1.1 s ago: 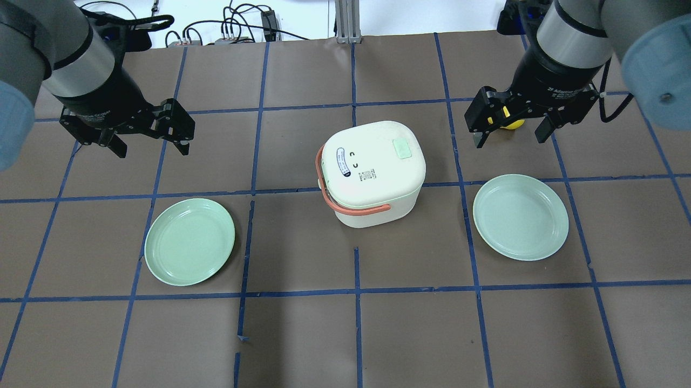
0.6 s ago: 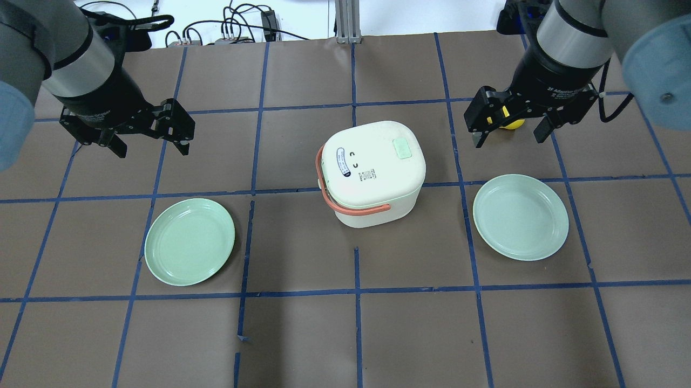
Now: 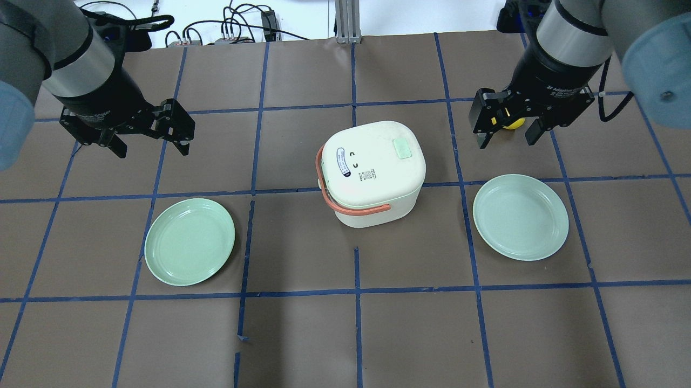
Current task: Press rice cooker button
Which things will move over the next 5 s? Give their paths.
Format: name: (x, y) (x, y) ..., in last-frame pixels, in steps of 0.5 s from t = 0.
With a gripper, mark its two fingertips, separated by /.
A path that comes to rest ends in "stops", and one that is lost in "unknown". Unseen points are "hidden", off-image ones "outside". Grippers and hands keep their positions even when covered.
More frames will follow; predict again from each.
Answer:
robot's right gripper: (481, 143)/(529, 140) (484, 147)/(524, 147) (499, 150)/(504, 150) (466, 143)/(466, 143) (423, 138)/(424, 138) (410, 137)/(410, 137) (404, 139)/(404, 139) stops

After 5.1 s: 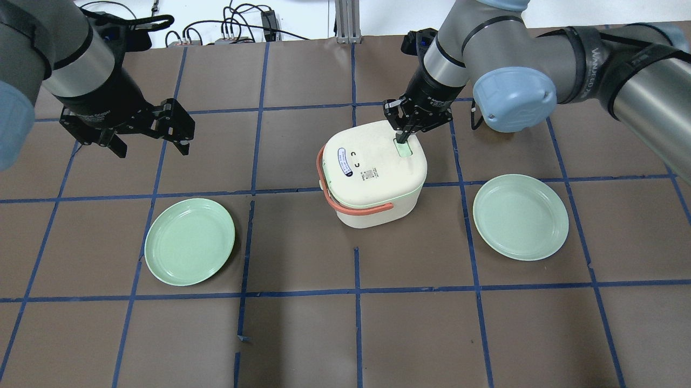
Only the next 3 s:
white rice cooker lid: (375, 163) (375, 160) (361, 151) (331, 145) stops
robot's right gripper: (400, 139)/(401, 139) (403, 137)/(403, 137) (412, 141)/(413, 141) (419, 130)/(450, 131) (451, 118)/(509, 121) (472, 137)/(530, 141) (482, 143)/(541, 145)

